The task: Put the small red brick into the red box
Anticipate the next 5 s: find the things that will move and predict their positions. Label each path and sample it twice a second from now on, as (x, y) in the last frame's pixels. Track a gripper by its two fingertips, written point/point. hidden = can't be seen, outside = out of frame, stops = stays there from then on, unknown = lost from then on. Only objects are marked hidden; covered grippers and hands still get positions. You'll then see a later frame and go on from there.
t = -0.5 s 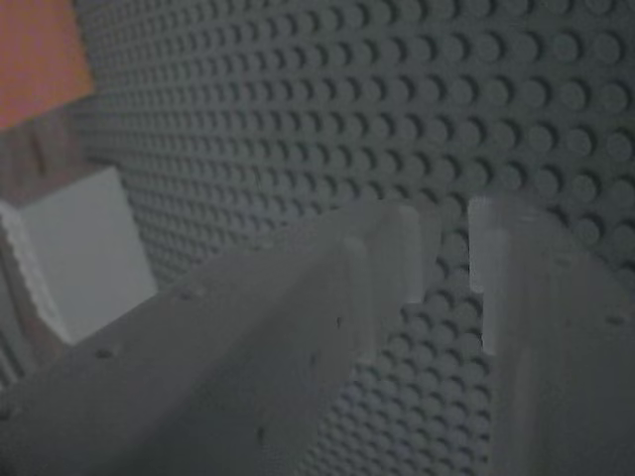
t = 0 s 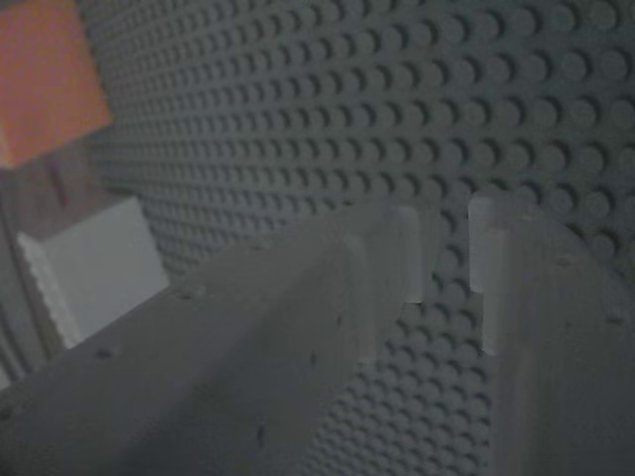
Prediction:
small red brick: hidden hidden (393, 0) (385, 62) (375, 140) (378, 187) (402, 189) (421, 190) hidden hidden hidden
white robot gripper: (437, 233)/(472, 233) (428, 232)/(472, 233) (420, 231)/(472, 233) (370, 227)/(472, 233) (310, 223)/(472, 233) (291, 221)/(472, 233) (334, 225)/(472, 233) (366, 227)/(472, 233) (351, 225)/(472, 233) (359, 226)/(472, 233) (402, 230)/(472, 233)

